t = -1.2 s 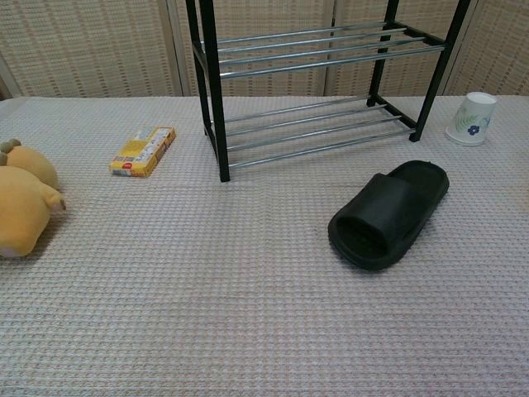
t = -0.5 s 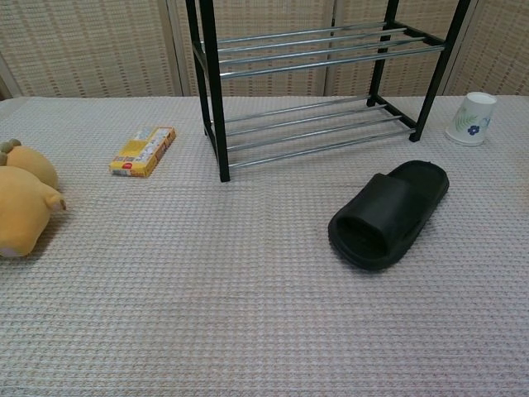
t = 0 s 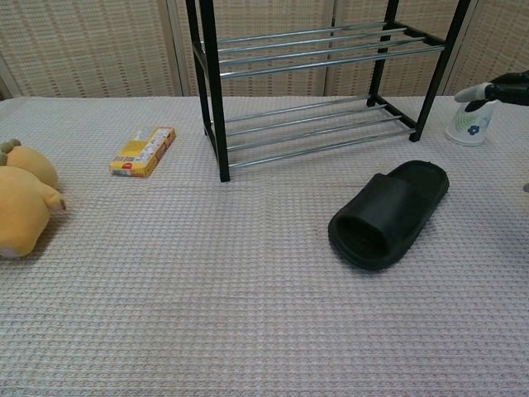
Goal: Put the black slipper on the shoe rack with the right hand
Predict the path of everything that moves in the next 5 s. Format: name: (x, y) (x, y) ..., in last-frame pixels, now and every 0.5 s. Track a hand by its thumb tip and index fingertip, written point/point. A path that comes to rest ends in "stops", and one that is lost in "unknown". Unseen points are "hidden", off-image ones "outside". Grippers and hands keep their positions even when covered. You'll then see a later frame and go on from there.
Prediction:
black slipper: (389, 214) (389, 214) (377, 210) (366, 203) (366, 203) (366, 203) (366, 202) (357, 196) (369, 155) (364, 132) (352, 116)
right robot hand: (524, 188)/(455, 98) (428, 229)/(377, 146) (372, 227)/(327, 145) (338, 217)/(300, 132) (454, 202)/(412, 119) (452, 226)/(406, 154) (428, 227)/(386, 164) (407, 220)/(377, 171) (417, 190)/(396, 140) (404, 167)/(392, 122) (385, 148)/(382, 109)

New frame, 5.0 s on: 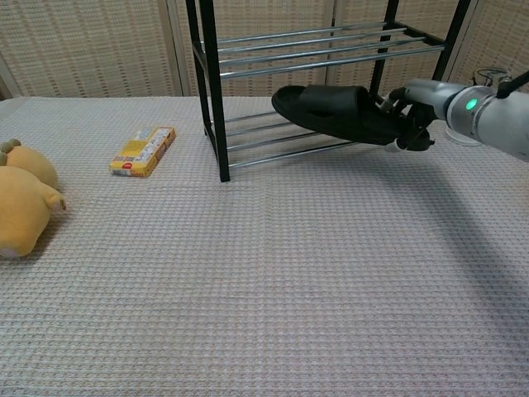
black slipper: (352, 116) (338, 108) (324, 113) (313, 111) (310, 115) (310, 127) (309, 127) (302, 125) (295, 123) stops
right robot hand: (385, 148)/(382, 109) (367, 137)/(370, 101) (351, 138)/(358, 95) (345, 130)/(348, 89) (346, 133)/(345, 85) (355, 147)/(351, 88) (379, 162)/(364, 108) (365, 176)/(351, 120) (368, 178)/(347, 119) (392, 164)/(367, 103) outside

